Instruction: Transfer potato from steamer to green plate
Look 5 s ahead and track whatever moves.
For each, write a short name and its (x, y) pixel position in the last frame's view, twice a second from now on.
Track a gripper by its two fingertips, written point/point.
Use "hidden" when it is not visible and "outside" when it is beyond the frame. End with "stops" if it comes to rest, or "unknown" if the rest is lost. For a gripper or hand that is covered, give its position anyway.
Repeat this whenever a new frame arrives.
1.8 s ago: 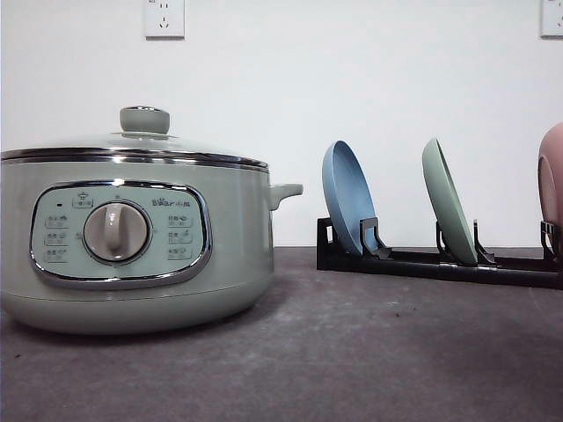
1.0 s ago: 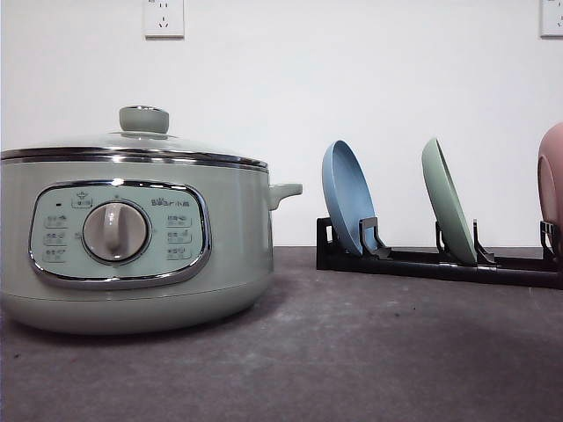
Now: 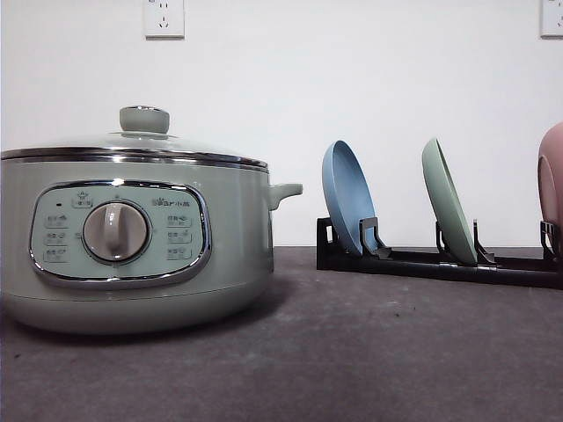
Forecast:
green plate: (449, 201) (449, 201) (449, 201) (449, 201) (449, 201) (449, 201) (449, 201) (449, 201) (449, 202) (440, 174) (429, 100)
robot's right gripper: outside outside outside outside outside (426, 34)/(462, 55) (412, 119)/(446, 134) (415, 151)/(432, 159) (416, 156)/(416, 156) (408, 151)/(408, 152) (388, 43)/(389, 43)

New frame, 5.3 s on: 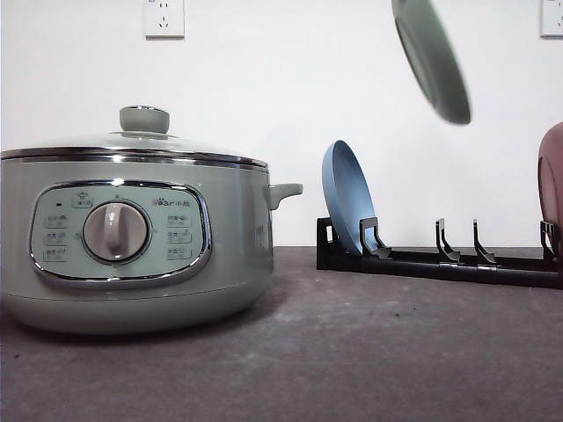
green plate: (431, 55) (464, 53) (449, 178) (442, 278) (440, 334) (441, 340) stops
robot's left gripper: outside outside outside outside outside outside outside outside outside outside (134, 74)/(180, 49)
robot's right gripper: outside outside (400, 154)/(400, 154) (391, 273)/(391, 273) (418, 388)/(418, 388) (400, 414)/(419, 369) (301, 79)/(337, 92) outside outside outside outside

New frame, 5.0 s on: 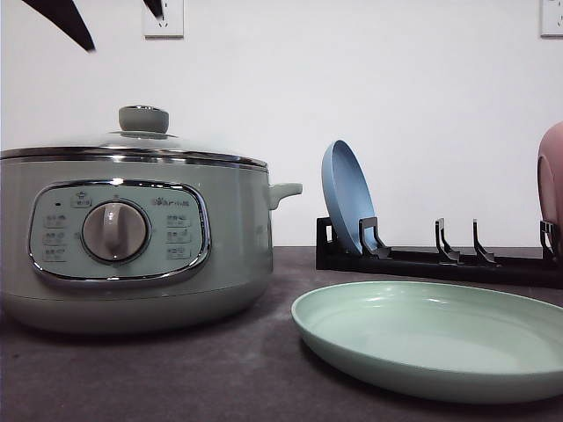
glass lid with knob: (135, 143) (135, 143) (135, 143) (135, 143) (135, 143) (132, 133) (94, 86) (56, 50) (43, 45) (31, 42) (28, 43)
robot's left gripper: (134, 74)/(180, 49) (160, 144)/(207, 131) (164, 158)/(198, 150) (167, 162)/(196, 156) (179, 158)/(179, 158) (176, 152)/(176, 152) (128, 67)/(128, 67) (19, 31)/(19, 31) (5, 32)/(5, 32) outside outside
robot's right gripper: outside outside outside outside outside outside outside outside outside (155, 25)/(199, 66) (112, 137)/(164, 161)

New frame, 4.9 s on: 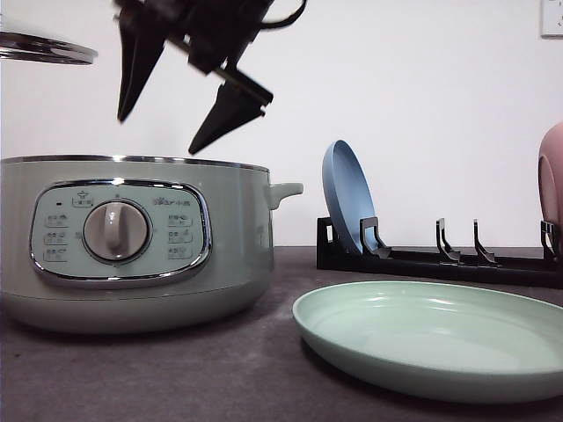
glass lid with knob: (28, 43) (28, 43) (28, 43) (28, 43) (29, 42) (36, 38) (49, 32) (71, 26) (90, 23) (99, 20) (108, 18)
orange-brown potato: hidden hidden hidden hidden hidden (259, 0) hidden (455, 55) (456, 180) (445, 292) (433, 310)
robot's left gripper: outside outside outside outside outside (8, 32)/(8, 32) (36, 30)/(36, 30) (82, 24)/(82, 24) (107, 19)/(107, 19) (121, 16)/(121, 16) (134, 11)/(134, 11)
robot's right gripper: (118, 122)/(169, 148) (110, 182)/(164, 199) (101, 222)/(158, 235) (113, 232)/(136, 237) (127, 164)/(143, 170) (208, 4)/(222, 13) outside (424, 37)/(437, 45) (409, 199)/(423, 204) (398, 295)/(412, 298) (379, 290)/(428, 301)

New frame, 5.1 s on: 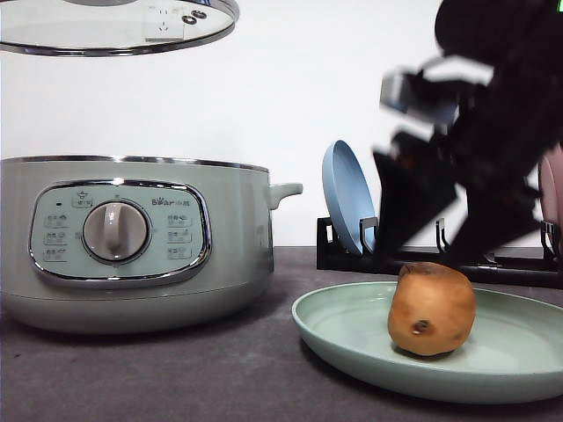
glass lid with knob: (109, 18) (126, 55) (130, 85) (134, 115) (137, 138) (136, 140) stops
robot's left gripper: (136, 11)/(136, 11) (158, 54)/(158, 54) (173, 108)/(173, 108) (182, 133)/(182, 133) (182, 151)/(182, 151) (182, 153)/(182, 153) (183, 153)/(183, 153) (176, 160)/(189, 157) (162, 146)/(200, 138) (149, 18)/outside outside
robot's right gripper: (374, 263)/(422, 275) (375, 52)/(418, 78) outside outside outside outside outside outside outside outside outside/(530, 13)

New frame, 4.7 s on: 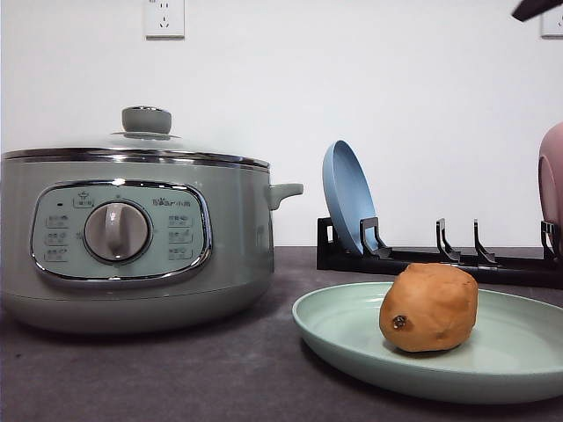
robot's right gripper: outside outside/(526, 7) outside outside stops

